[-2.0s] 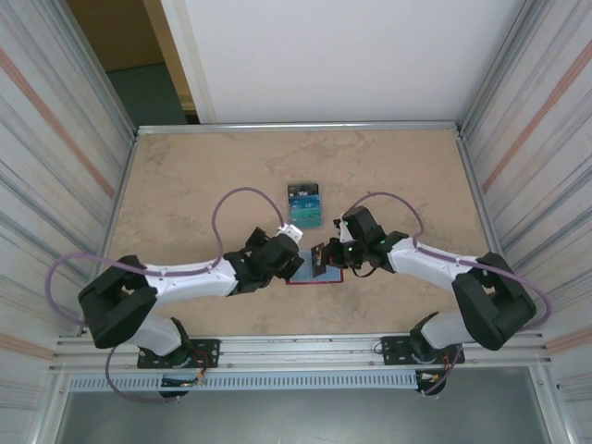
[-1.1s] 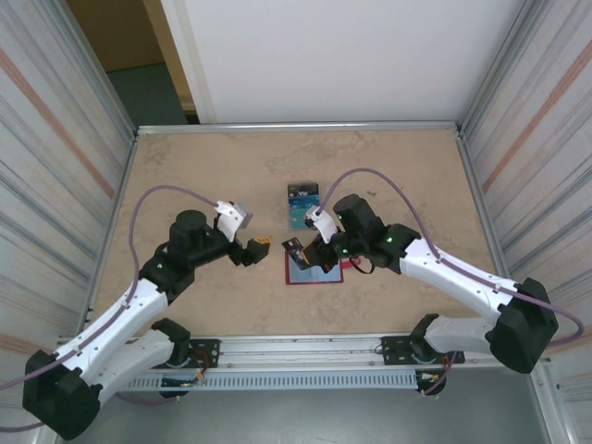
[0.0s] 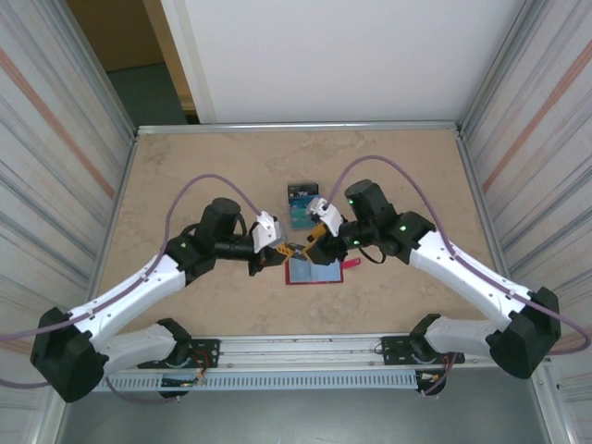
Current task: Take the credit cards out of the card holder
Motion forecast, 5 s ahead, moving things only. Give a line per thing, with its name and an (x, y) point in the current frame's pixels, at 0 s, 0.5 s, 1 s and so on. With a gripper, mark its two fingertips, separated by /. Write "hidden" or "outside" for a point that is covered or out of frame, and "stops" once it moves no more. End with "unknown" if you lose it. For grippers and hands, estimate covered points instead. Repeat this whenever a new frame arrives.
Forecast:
black VIP card: (296, 252) (283, 231) (286, 224) (291, 234) (303, 246) (304, 250) (302, 239) (303, 207) (306, 189) stops
robot's left gripper: (293, 253)/(293, 253) (278, 236)/(278, 236) (281, 228)/(281, 228) (277, 223)/(285, 235) (294, 226)/(298, 239) (300, 240)/(301, 245) (300, 246)/(300, 246) (294, 205)/(294, 205) (306, 186)/(306, 186) stops
robot's right gripper: (304, 250)/(309, 238) (304, 229)/(313, 220) (293, 224)/(294, 222) (300, 234)/(300, 233) (306, 245)/(306, 245) (307, 249)/(307, 249) (307, 248)/(309, 243) (318, 229)/(340, 213) (334, 215)/(365, 209) (340, 212)/(372, 210) (341, 211)/(373, 210)

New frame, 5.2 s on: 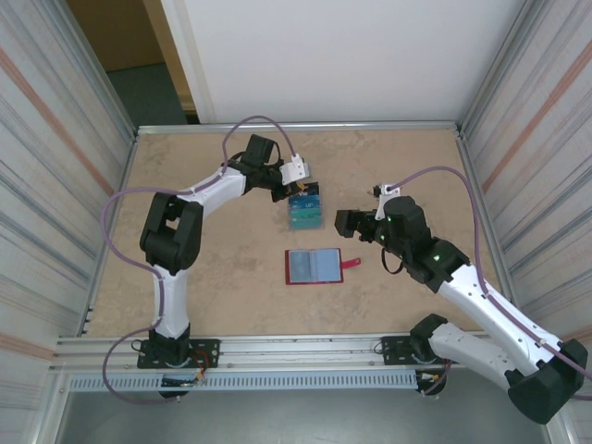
robot's left gripper: (304, 186)/(304, 186) (303, 190)/(303, 190) (301, 191)/(302, 194) (297, 179)/(299, 186) (259, 166)/(282, 190) (213, 208)/(245, 212) (204, 218)/(236, 217) (204, 216)/(236, 215) (219, 219)/(251, 223) (240, 232)/(272, 242) (240, 230)/(274, 239)
robot's right gripper: (342, 211)/(373, 210) (342, 211)/(374, 210) (340, 212)/(371, 211) (332, 222)/(362, 219) (322, 242)/(339, 239) (297, 263)/(310, 259) (292, 272)/(309, 266) (293, 271)/(308, 267) (302, 268)/(308, 267) (298, 277)/(303, 276) (307, 272)/(314, 269)

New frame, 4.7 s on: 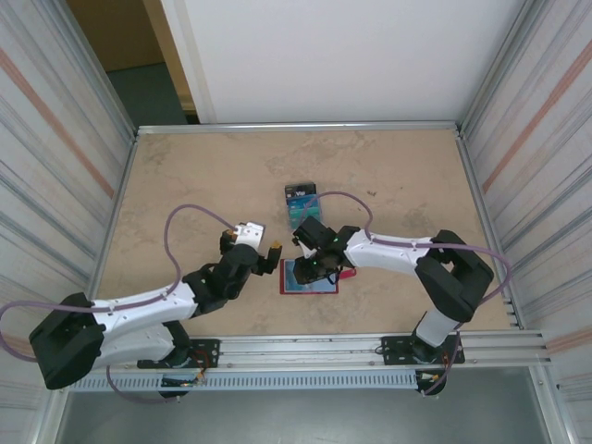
robot's left gripper: (241, 232)/(274, 242) (241, 231)/(275, 242) (247, 236)/(279, 250) (252, 244)/(282, 259) (256, 252)/(285, 268) (257, 254)/(286, 270) (260, 253)/(289, 269) (262, 253)/(290, 270) (261, 253)/(289, 270) stops
robot's right gripper: (300, 276)/(307, 273) (315, 274)/(323, 271) (319, 270)/(328, 268) (331, 257)/(341, 256) (318, 258)/(326, 258) (310, 267)/(316, 268) (308, 269)/(314, 270) (309, 274)/(313, 274) (306, 274)/(309, 275) (302, 273)/(305, 274) (298, 272)/(301, 274)

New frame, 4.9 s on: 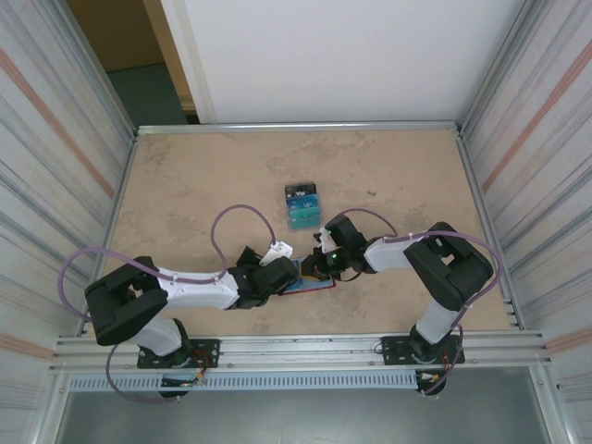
blue VIP card: (295, 275) (297, 275) (299, 275) (301, 274) (303, 274) (304, 273) (301, 271) (314, 266) (309, 254) (299, 251) (297, 253)
robot's left gripper: (256, 253)/(284, 269) (257, 254)/(285, 270) (254, 254)/(283, 270) (256, 252)/(285, 268) (262, 252)/(289, 269) (262, 252)/(290, 269) (262, 253)/(290, 270) (260, 252)/(288, 269) (257, 232)/(288, 249) (262, 223)/(283, 245) (287, 245)/(292, 258)
robot's right gripper: (299, 273)/(301, 274) (300, 273)/(300, 273) (307, 272)/(307, 272) (311, 272)/(311, 272) (309, 271)/(313, 272) (305, 271)/(310, 272) (306, 269)/(306, 269) (319, 263)/(319, 263) (314, 251)/(314, 251) (306, 248)/(306, 248) (302, 254)/(302, 254)

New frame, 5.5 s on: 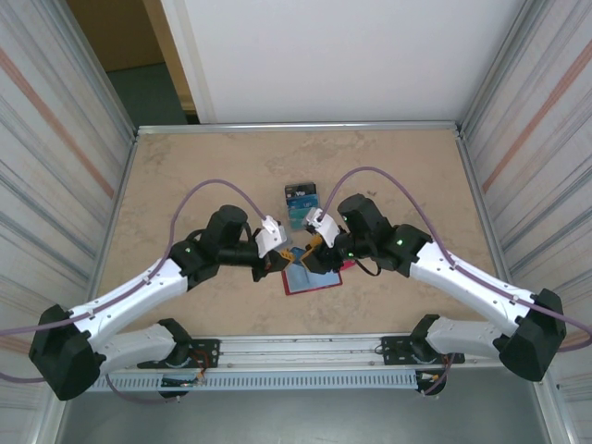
blue VIP card: (296, 256) (280, 237) (267, 222) (266, 216) (278, 219) (279, 218) (279, 220) (291, 229) (299, 238) (298, 233) (293, 212)
robot's left gripper: (294, 258)/(294, 258) (276, 241)/(276, 241) (264, 228)/(264, 229) (263, 223)/(263, 223) (275, 226)/(275, 226) (275, 224)/(275, 224) (274, 224)/(276, 227) (261, 207)/(274, 225) (293, 221)/(298, 238) (299, 234)/(300, 239) (293, 221)/(293, 222)
robot's right gripper: (301, 258)/(307, 247) (311, 239)/(332, 215) (314, 219)/(337, 208) (303, 220)/(319, 208) (287, 225)/(291, 216) (286, 226)/(286, 222) (286, 226)/(286, 226) (297, 234)/(297, 234) (302, 243)/(302, 243) (302, 243)/(302, 243) (302, 245)/(309, 230)

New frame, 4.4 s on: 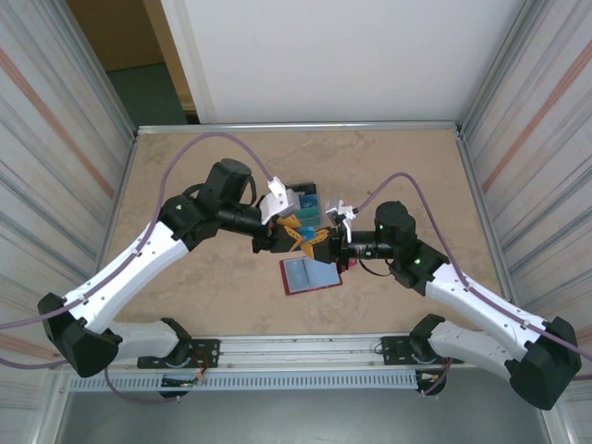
blue VIP card: (300, 238) (294, 216) (296, 188) (302, 181) (303, 189) (303, 195) (303, 199) stops
robot's left gripper: (299, 230)/(301, 241) (297, 230)/(297, 230) (293, 186)/(293, 186) (306, 177)/(306, 177) (307, 188)/(307, 188) (307, 195)/(307, 195) (305, 194)/(307, 198) (295, 180)/(301, 194) (248, 204)/(273, 223) (212, 227)/(243, 233) (211, 234)/(242, 237)
robot's right gripper: (302, 244)/(302, 243) (302, 246)/(307, 234) (308, 233)/(324, 218) (316, 224)/(341, 210) (320, 222)/(347, 210) (321, 221)/(349, 210) (321, 221)/(349, 210) (318, 228)/(347, 219) (308, 247)/(321, 243) (293, 274)/(303, 270) (291, 283)/(304, 276)

